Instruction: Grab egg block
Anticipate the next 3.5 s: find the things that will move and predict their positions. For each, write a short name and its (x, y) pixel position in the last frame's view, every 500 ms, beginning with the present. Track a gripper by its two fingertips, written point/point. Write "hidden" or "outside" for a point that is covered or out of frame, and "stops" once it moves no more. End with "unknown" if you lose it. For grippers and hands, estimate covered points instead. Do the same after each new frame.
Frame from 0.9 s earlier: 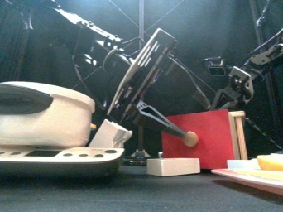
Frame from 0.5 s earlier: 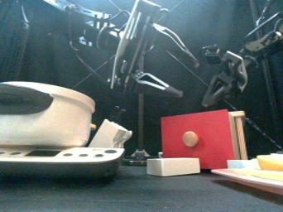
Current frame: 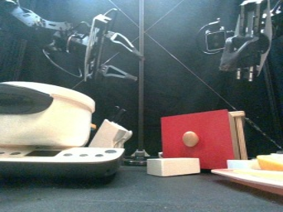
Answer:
flat yellow egg block: (263, 174) (263, 174) (263, 174) (263, 174) (263, 174) (263, 174) (261, 171) (259, 165)
left gripper: (137, 79)/(144, 59) (110, 86)/(115, 70) (102, 87)/(106, 71) (96, 88)/(100, 72) stops
right gripper: (220, 68)/(223, 70) (209, 61)/(212, 63) (229, 72)/(235, 72) (235, 90)/(250, 102) outside outside outside outside

